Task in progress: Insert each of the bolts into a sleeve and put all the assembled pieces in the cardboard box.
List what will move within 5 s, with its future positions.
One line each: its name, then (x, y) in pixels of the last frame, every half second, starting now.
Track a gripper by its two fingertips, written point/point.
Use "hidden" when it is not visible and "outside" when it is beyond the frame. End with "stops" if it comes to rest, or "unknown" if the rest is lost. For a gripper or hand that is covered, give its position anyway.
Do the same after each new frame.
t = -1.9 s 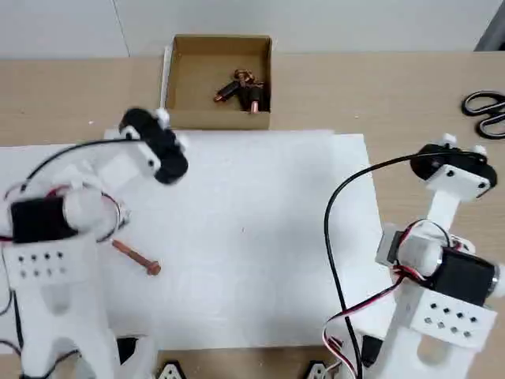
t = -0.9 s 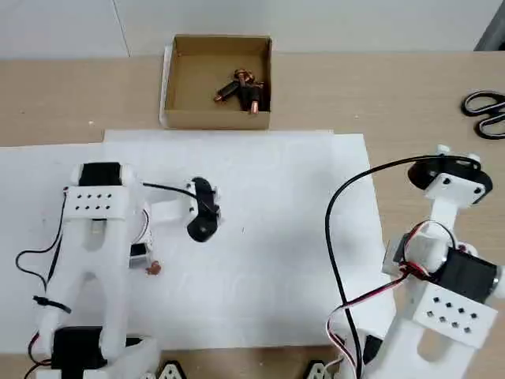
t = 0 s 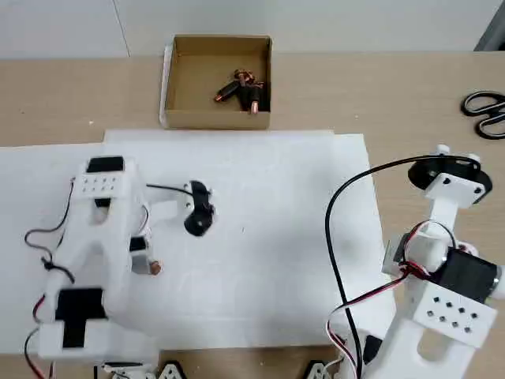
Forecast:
copper bolt: (137, 257) (137, 257) (137, 257) (140, 256) (142, 253) (142, 235) (143, 208) (151, 158) (138, 174) (101, 162) (90, 200)
black sleeve: hidden hidden hidden hidden hidden hidden hidden hidden hidden (323, 196) (310, 216)
left gripper: (142, 272)/(138, 239) (141, 270)/(137, 240) (140, 272)/(137, 243) (143, 268)/(141, 243) (145, 260)/(143, 245) (145, 240)/(144, 230) (145, 212)/(144, 202) (155, 163)/(150, 153) (151, 166)/(140, 162) (119, 155)/(101, 155) (105, 193)/(86, 197)
right gripper: (405, 252)/(417, 256) (405, 252)/(417, 256) (405, 252)/(417, 256) (405, 252)/(417, 256) (405, 252)/(417, 256) (405, 252)/(417, 256) (405, 252)/(417, 256) (405, 252)/(417, 256) (371, 227)/(386, 227) (312, 200)/(331, 196) (297, 211)/(317, 208)

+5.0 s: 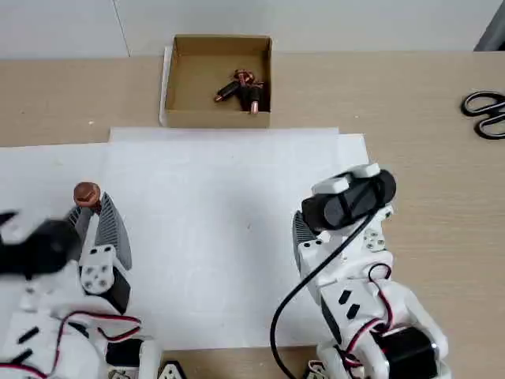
copper bolt: (90, 200) (100, 195) (147, 198) (190, 211) (193, 213) (196, 216) (203, 223) (211, 233) (212, 238) (213, 240) (214, 244)
black sleeve: (310, 216) (285, 215) (233, 240) (223, 247) (224, 246) (225, 246) (222, 251) (221, 253) stops
left gripper: (105, 193)/(86, 197) (104, 181)/(89, 190) (151, 185)/(138, 191) (196, 198)/(183, 203) (197, 200)/(185, 204) (199, 202)/(186, 205) (207, 206)/(193, 207) (218, 222)/(203, 222) (220, 229)/(204, 229) (221, 230)/(204, 230) (224, 231)/(202, 227)
right gripper: (297, 211)/(317, 208) (271, 213)/(290, 207) (218, 241)/(234, 231) (209, 249)/(223, 235) (209, 248)/(224, 233) (209, 247)/(225, 232) (207, 250)/(222, 235) stops

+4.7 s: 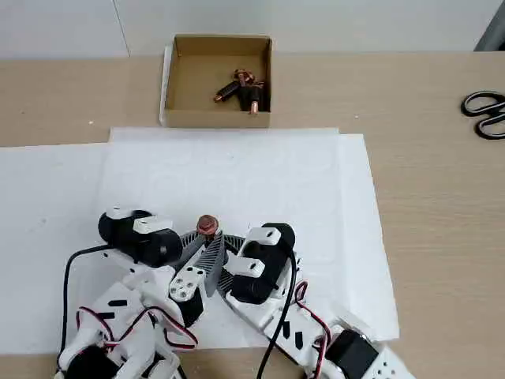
copper bolt: (213, 241) (215, 247) (217, 253) (224, 249) (263, 215) (303, 128) hidden hidden hidden (252, 42) (237, 67)
black sleeve: (219, 253) (219, 254) (219, 255) (224, 249) (262, 214) (302, 129) (312, 45) (302, 3) (276, 14) (252, 45) (237, 72)
left gripper: (222, 231)/(204, 231) (226, 231)/(200, 225) (230, 231)/(195, 220) (174, 200)/(161, 196) (136, 186)/(129, 185) (134, 201)/(128, 200) (140, 213)/(133, 213) (145, 220)/(139, 220) stops
right gripper: (206, 253)/(220, 235) (206, 253)/(220, 236) (206, 254)/(220, 237) (209, 246)/(225, 230) (246, 208)/(265, 197) (283, 122)/(304, 116) (292, 39)/(314, 37) (282, 0)/(303, 0) (261, 14)/(280, 12) (241, 44)/(258, 40) (235, 50)/(254, 46)

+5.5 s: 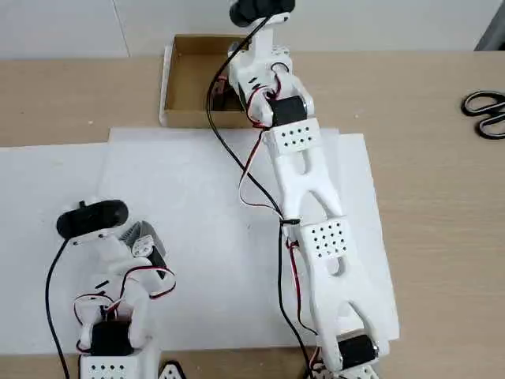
left gripper: (145, 222)/(140, 222) (159, 222)/(152, 220) stops
right gripper: (233, 44)/(256, 40) (262, 73)/(282, 71) (284, 67)/(300, 67) (311, 78)/(325, 79) (322, 139)/(333, 139) (312, 223)/(320, 220) (309, 231)/(316, 229) (306, 240)/(312, 238) (304, 246)/(309, 243) stops

